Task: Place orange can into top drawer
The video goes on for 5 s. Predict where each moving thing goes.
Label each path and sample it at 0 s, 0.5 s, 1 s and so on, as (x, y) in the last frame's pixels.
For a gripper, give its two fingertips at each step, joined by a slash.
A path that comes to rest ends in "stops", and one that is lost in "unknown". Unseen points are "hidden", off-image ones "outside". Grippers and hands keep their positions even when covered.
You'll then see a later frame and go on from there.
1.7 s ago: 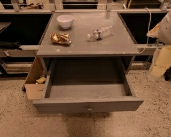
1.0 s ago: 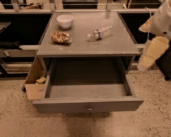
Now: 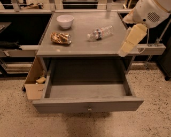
orange can: (61, 38) (61, 38) (61, 38) (61, 38) (61, 38) (61, 38) (61, 38) (60, 38) (59, 38) (61, 38) (65, 39)
robot gripper: (121, 55)/(123, 20) (101, 47)/(104, 19) (80, 39)/(85, 18) (69, 40)/(75, 23) (63, 41)/(69, 26) (60, 43)/(65, 28) (58, 44)/(63, 29) (57, 44)/(61, 32) (59, 44)/(62, 35) (61, 45)/(65, 35) (66, 46)/(70, 36)

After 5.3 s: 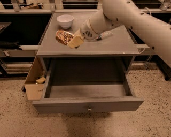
orange can: (68, 39) (67, 47) (71, 64) (74, 67) (78, 70) (84, 74) (86, 77) (87, 80) (87, 83) (88, 84) (88, 85)
robot gripper: (70, 47)/(73, 37) (70, 55)/(73, 44) (75, 73)/(77, 59) (77, 75)/(79, 62) (81, 78)/(83, 66) (86, 82)/(88, 71) (88, 84)/(90, 73) (88, 87)/(90, 77) (88, 91)/(91, 81) (89, 91)/(92, 82) (89, 92)/(92, 81)

